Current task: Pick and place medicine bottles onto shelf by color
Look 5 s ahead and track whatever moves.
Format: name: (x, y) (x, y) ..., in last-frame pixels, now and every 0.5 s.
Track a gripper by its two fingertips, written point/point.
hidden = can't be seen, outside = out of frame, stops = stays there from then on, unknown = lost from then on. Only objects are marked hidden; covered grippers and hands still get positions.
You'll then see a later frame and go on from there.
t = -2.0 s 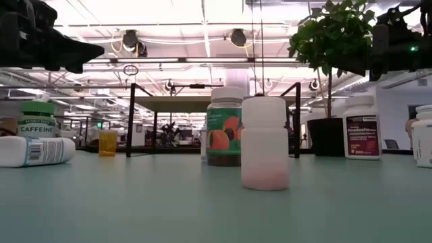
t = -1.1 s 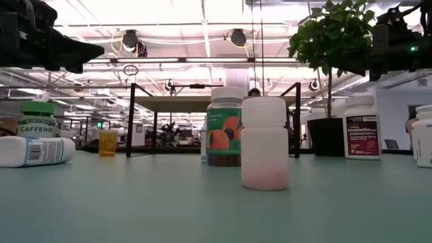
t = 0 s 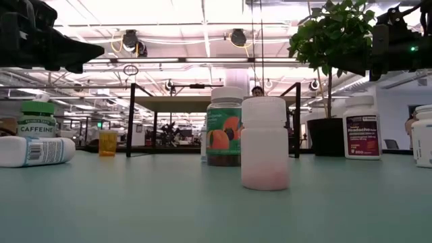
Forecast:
robot's left gripper: (104, 51)/(103, 50) (104, 51)/(103, 50) (104, 51)/(103, 50) (104, 51)/(103, 50) (110, 58)/(109, 57) (111, 64)/(111, 64) (115, 55)/(115, 55) (118, 65)/(118, 65) (116, 73)/(118, 70) (104, 78)/(108, 74) (101, 99)/(115, 98)
robot's right gripper: (329, 65)/(329, 65) (329, 64)/(329, 64) (329, 64)/(329, 65) (330, 53)/(330, 53) (328, 53)/(328, 53) (327, 53)/(327, 53) (330, 61)/(330, 61) (325, 60)/(325, 60) (324, 52)/(324, 53) (323, 50)/(324, 56) (321, 43)/(322, 54)

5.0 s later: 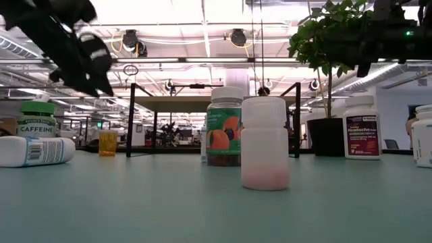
orange pill bottle: (107, 143) (107, 143) (107, 143) (107, 143) (107, 143) (108, 139) (108, 134) (131, 74) (158, 68) (168, 88) (165, 90)
robot's left gripper: (101, 99)/(115, 98) (94, 118)/(108, 120) (92, 121)/(107, 121) (100, 120)/(114, 119) (100, 136)/(114, 137) (106, 135)/(116, 136) (108, 125)/(118, 125) (131, 68)/(140, 67) (157, 64)/(166, 63) (166, 83)/(175, 82) (163, 88)/(172, 86)
robot's right gripper: (321, 43)/(322, 54) (318, 47)/(320, 57) (316, 49)/(318, 59) (314, 53)/(317, 63) (315, 52)/(317, 61) stops

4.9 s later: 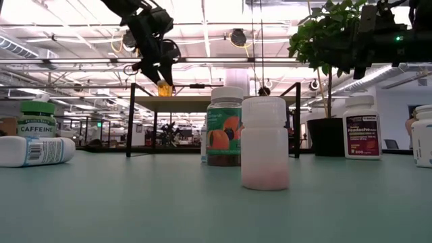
green caffeine bottle: (36, 132) (36, 132) (36, 132) (36, 132) (36, 132) (36, 132) (36, 132) (36, 132) (32, 132) (30, 132) (54, 114)
robot's left gripper: (163, 88)/(172, 86) (163, 88)/(172, 86) (164, 87)/(173, 86) (163, 98)/(175, 96) (159, 78)/(172, 74) (133, 62)/(145, 56) (68, 85)/(82, 77) (42, 93)/(58, 90) (30, 108)/(41, 110) (28, 109)/(36, 110) (49, 95)/(57, 94)

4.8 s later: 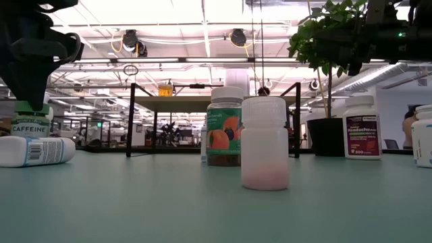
green caffeine bottle: (30, 132) (90, 86) (139, 65) (158, 77) (159, 86) stops
robot's left gripper: (30, 109)/(39, 110) (92, 60)/(99, 55) (143, 43)/(148, 39) (156, 70)/(161, 69) (156, 74)/(162, 73) (158, 74)/(167, 73) (152, 69)/(161, 67) (153, 75)/(160, 74) (157, 74)/(165, 73) (146, 52)/(155, 48) (102, 54)/(112, 47)

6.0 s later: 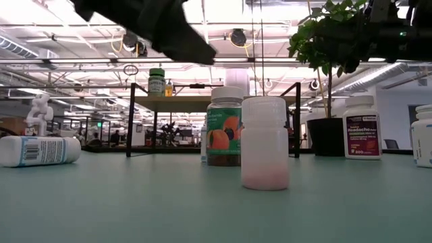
multivitamin gummy bottle with fruit label: (226, 127) (226, 127) (226, 127) (226, 127) (220, 113) (180, 70) (160, 58) (158, 67) (155, 76) stops
robot's left gripper: (216, 63)/(217, 56) (234, 88)/(235, 84) (233, 96)/(234, 93) (230, 100)/(231, 97) (222, 84)/(224, 78) (182, 49)/(187, 41) (161, 42)/(169, 37) (155, 57)/(163, 54) (156, 64)/(165, 63) stops

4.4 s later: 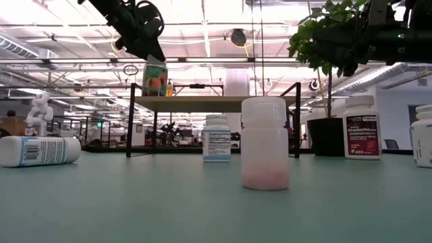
multivitamin gummy bottle with fruit label: (155, 78) (155, 78) (156, 76) (156, 76) (157, 77) (159, 78) (159, 78) (159, 78) (159, 78) (161, 78) (164, 79)
robot's left gripper: (156, 65)/(165, 63) (154, 66)/(166, 65) (148, 57)/(157, 55) (143, 53)/(154, 53) (140, 58)/(153, 60) (137, 61)/(150, 64) (135, 55)/(150, 55) (143, 51)/(159, 50) (155, 60)/(175, 61) (157, 69)/(177, 71) (153, 67)/(174, 69)

